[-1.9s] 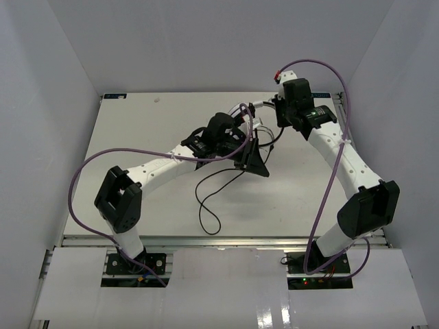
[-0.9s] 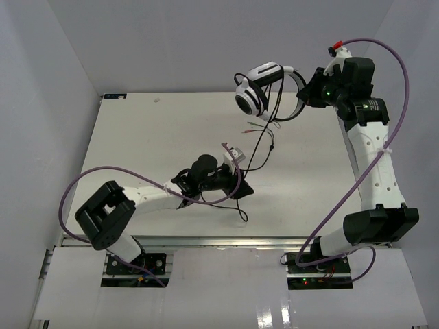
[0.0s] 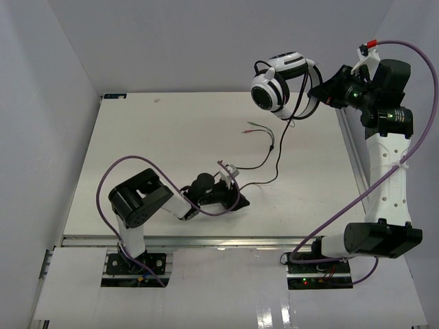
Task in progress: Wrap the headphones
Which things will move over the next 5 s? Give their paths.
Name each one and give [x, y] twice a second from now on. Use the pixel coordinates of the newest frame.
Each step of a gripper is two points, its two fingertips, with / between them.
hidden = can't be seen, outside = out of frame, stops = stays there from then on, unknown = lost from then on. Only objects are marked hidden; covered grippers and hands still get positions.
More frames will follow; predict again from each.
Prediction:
black and white wired headphones: [286, 87] [285, 87] [283, 89] [283, 91] [287, 92] [285, 103] [283, 121] [280, 139] [264, 188] [260, 167] [245, 134]
robot's left gripper: [246, 199]/[250, 203] [255, 183]/[264, 202] [277, 184]/[278, 187] [256, 191]/[256, 191] [258, 214]/[258, 214] [243, 202]/[243, 202] [229, 185]/[229, 185] [219, 164]/[219, 164] [219, 134]/[219, 134] [221, 137]/[221, 137] [254, 161]/[254, 161]
robot's right gripper: [311, 90]/[311, 90] [309, 91]/[310, 91] [306, 92]/[307, 92] [308, 93]/[309, 93] [314, 94]/[315, 94] [311, 100]/[311, 100] [305, 106]/[306, 105] [301, 116]/[302, 115] [276, 160]/[276, 159] [278, 139]/[279, 139] [267, 117]/[268, 117]

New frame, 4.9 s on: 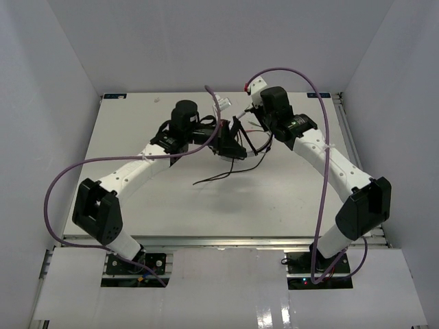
black and white wired headphones: [244, 135] [253, 125] [259, 101] [264, 98] [272, 121] [270, 174] [264, 175] [257, 145] [263, 127] [264, 130] [261, 135]
robot's left gripper: [248, 155]/[248, 155] [263, 178]/[271, 182] [243, 200]/[250, 209] [240, 210]/[240, 210] [229, 186]/[229, 186] [220, 148]/[220, 148] [231, 141]/[231, 141] [241, 158]/[241, 158] [260, 174]/[261, 174] [242, 164]/[243, 165] [224, 148]/[224, 148]
robot's right gripper: [267, 116]/[268, 116] [280, 115]/[281, 114] [290, 95]/[291, 95] [297, 90]/[298, 90] [294, 100]/[295, 99] [280, 154]/[280, 153] [279, 152]/[280, 152] [277, 122]/[278, 121] [292, 113]/[293, 113] [287, 111]/[288, 111] [284, 119]/[285, 118]

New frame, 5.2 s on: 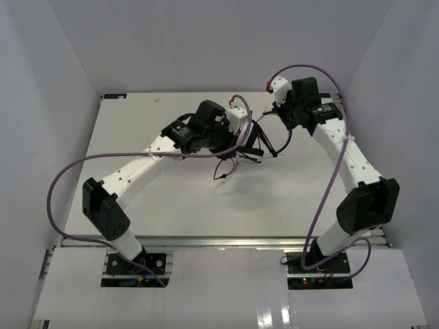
black and white wired headphones: [260, 137] [255, 130] [264, 110] [267, 105] [267, 107] [268, 109] [269, 109] [272, 110] [272, 134] [272, 175] [265, 177]
robot's left gripper: [235, 155]/[236, 155] [262, 177]/[263, 178] [256, 192]/[262, 196] [243, 189]/[252, 200] [256, 168]/[265, 183] [278, 165]/[281, 170] [272, 188]/[272, 188] [270, 210]/[270, 210] [251, 184]/[251, 184] [235, 172]/[235, 172] [243, 167]/[243, 167]
robot's right gripper: [282, 120]/[283, 120] [280, 121]/[281, 121] [292, 105]/[293, 105] [295, 98]/[296, 98] [293, 101]/[293, 101] [292, 102]/[293, 102] [296, 103]/[297, 103] [299, 103]/[300, 103] [288, 115]/[289, 115] [289, 157]/[289, 156] [281, 153]/[281, 152]

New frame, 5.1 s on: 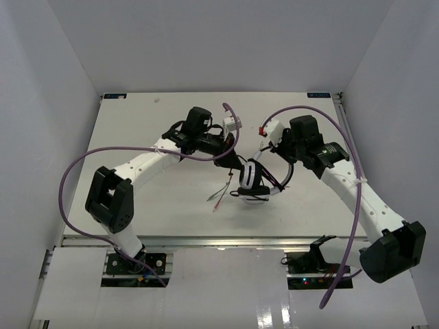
black and white wired headphones: [264, 175] [268, 165] [266, 166] [265, 165] [263, 165] [263, 166] [263, 166] [261, 167] [259, 173] [260, 174] [255, 153]
robot's left gripper: [242, 167]/[242, 167] [236, 166]/[237, 166] [237, 167]/[238, 167] [212, 175]/[219, 185] [222, 179]/[228, 195] [221, 185]/[226, 197] [223, 190]/[223, 190] [212, 174]/[212, 174] [228, 153]/[228, 153] [231, 135]/[231, 135] [243, 159]/[243, 159]
robot's right gripper: [282, 151]/[282, 150] [288, 141]/[288, 141] [286, 141]/[286, 140] [284, 143]/[284, 142] [280, 144]/[281, 143] [281, 144]/[281, 144] [281, 144]/[281, 143] [279, 146]/[280, 146] [271, 150]/[272, 149] [279, 152]/[280, 151] [281, 137]/[282, 137]

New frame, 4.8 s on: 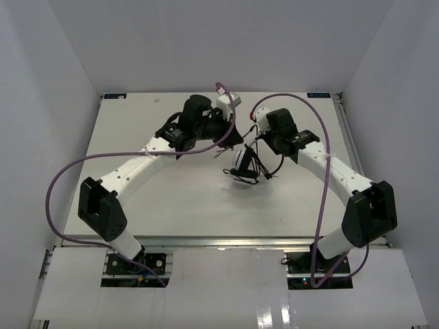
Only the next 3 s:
black and white wired headphones: [256, 159] [254, 147] [254, 148] stops
robot's left gripper: [243, 141]/[243, 141] [244, 159]/[244, 159] [258, 173]/[258, 173] [255, 179]/[255, 179] [241, 184]/[254, 188] [220, 166]/[236, 180] [181, 186]/[197, 201]
robot's right gripper: [277, 143]/[278, 142] [278, 139]/[279, 139] [279, 143]/[280, 143] [280, 153]/[281, 153] [273, 144]/[294, 144] [284, 151]/[305, 140] [290, 165]/[311, 153]

